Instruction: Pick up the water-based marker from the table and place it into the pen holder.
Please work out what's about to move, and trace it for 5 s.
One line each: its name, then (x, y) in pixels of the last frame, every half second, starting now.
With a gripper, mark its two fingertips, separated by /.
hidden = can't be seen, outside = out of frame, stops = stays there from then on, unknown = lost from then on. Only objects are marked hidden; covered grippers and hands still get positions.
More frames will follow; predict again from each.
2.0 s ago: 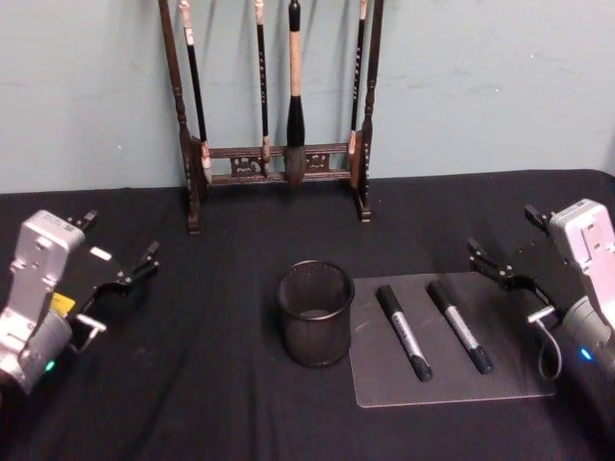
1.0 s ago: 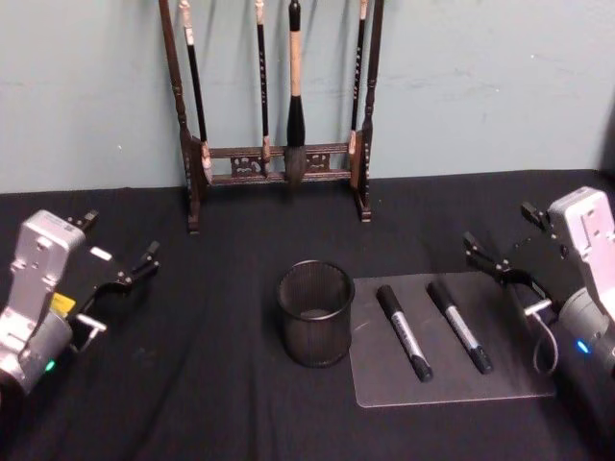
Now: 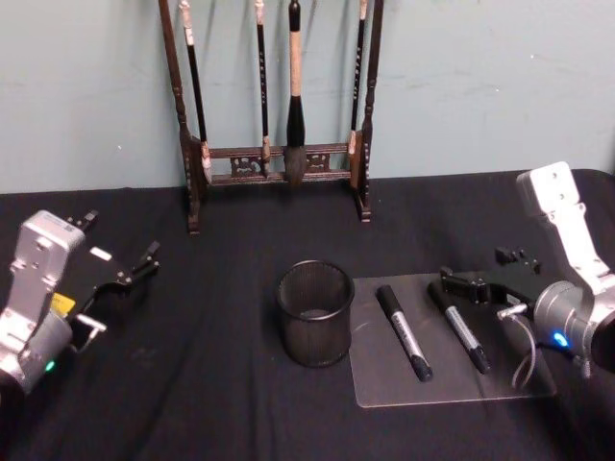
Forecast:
black marker with white label: (459, 327) (459, 327) (459, 327) (459, 327) (459, 327) (459, 327) (459, 327) (462, 325) (463, 309) (452, 267) (409, 216)
robot's right gripper: (448, 275)/(502, 256) (434, 289)/(485, 271) (428, 301)/(478, 283) (427, 305)/(477, 287) (428, 309)/(477, 291) (428, 309)/(478, 291) (432, 307)/(473, 292) (446, 302)/(459, 297) (447, 296)/(460, 291) (437, 246)/(451, 241) (386, 180)/(400, 173)

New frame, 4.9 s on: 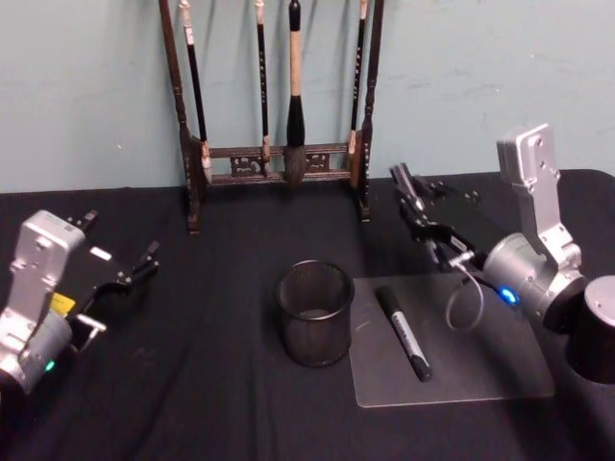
black marker with white label: (421, 219) (360, 206) (323, 223) (309, 237) (304, 248) (304, 250) (308, 260) (325, 303) (327, 307) stops
robot's right gripper: (402, 191)/(415, 185) (338, 179)/(350, 170) (295, 194)/(307, 184) (282, 210)/(293, 200) (278, 223)/(289, 213) (280, 223)/(290, 213) (277, 224)/(291, 211) (266, 234)/(300, 202) (264, 237)/(304, 200) (289, 205)/(335, 173) (329, 198)/(381, 174)

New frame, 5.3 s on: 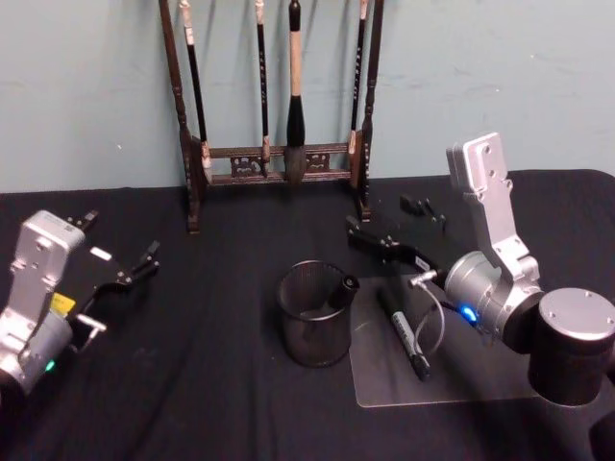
black marker with white label: (405, 333) (405, 333) (405, 333) (405, 333) (405, 333) (405, 333) (405, 333) (405, 333) (401, 334) (403, 333) (396, 299)
robot's right gripper: (353, 225)/(405, 204) (359, 267)/(410, 246) (361, 290)/(410, 271) (362, 304)/(411, 285) (364, 308)/(412, 289) (364, 312)/(412, 292) (362, 316)/(409, 295) (362, 316)/(409, 295) (370, 312)/(401, 298) (380, 308)/(392, 303) (380, 308)/(392, 303)

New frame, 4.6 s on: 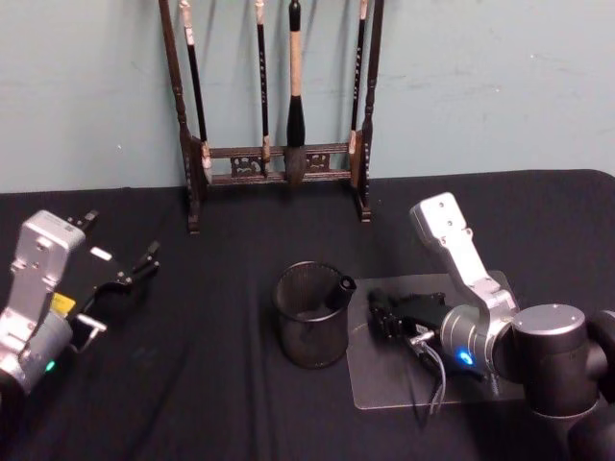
black marker with white label: (326, 311) (326, 311) (326, 311) (326, 311) (323, 313) (319, 315) (315, 316) stops
black marker with white label: (404, 332) (395, 291) (386, 250) (377, 208) (335, 178) (314, 190) (301, 207) (295, 219) (297, 228) (298, 238) (300, 242)
robot's right gripper: (380, 308)/(392, 303) (380, 307)/(392, 302) (372, 256)/(384, 250) (349, 175)/(362, 170) (307, 140)/(319, 135) (291, 157)/(302, 151) (272, 176)/(283, 169) (266, 188)/(277, 181) (267, 199)/(277, 191) (269, 210)/(279, 203) (271, 218)/(281, 211)

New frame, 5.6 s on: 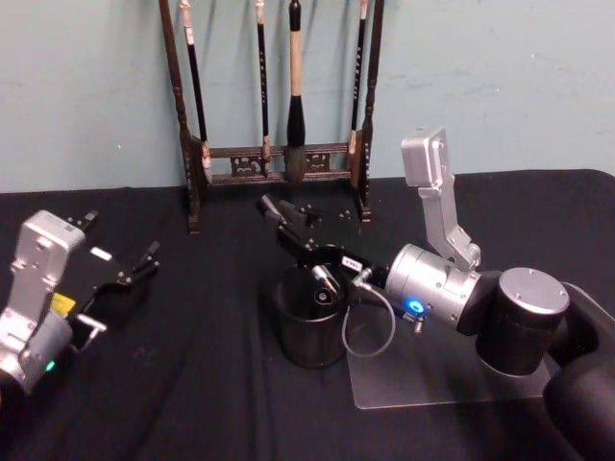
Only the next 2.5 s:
black marker with white label: (313, 317) (306, 315) (298, 314) (292, 312) stops
black marker with white label: (302, 248) (304, 268) (307, 289) (308, 305) stops
robot's right gripper: (272, 218)/(282, 211) (269, 219)/(283, 209) (257, 227)/(292, 202) (277, 210)/(322, 181) (359, 222)/(410, 195) (384, 258)/(436, 236)

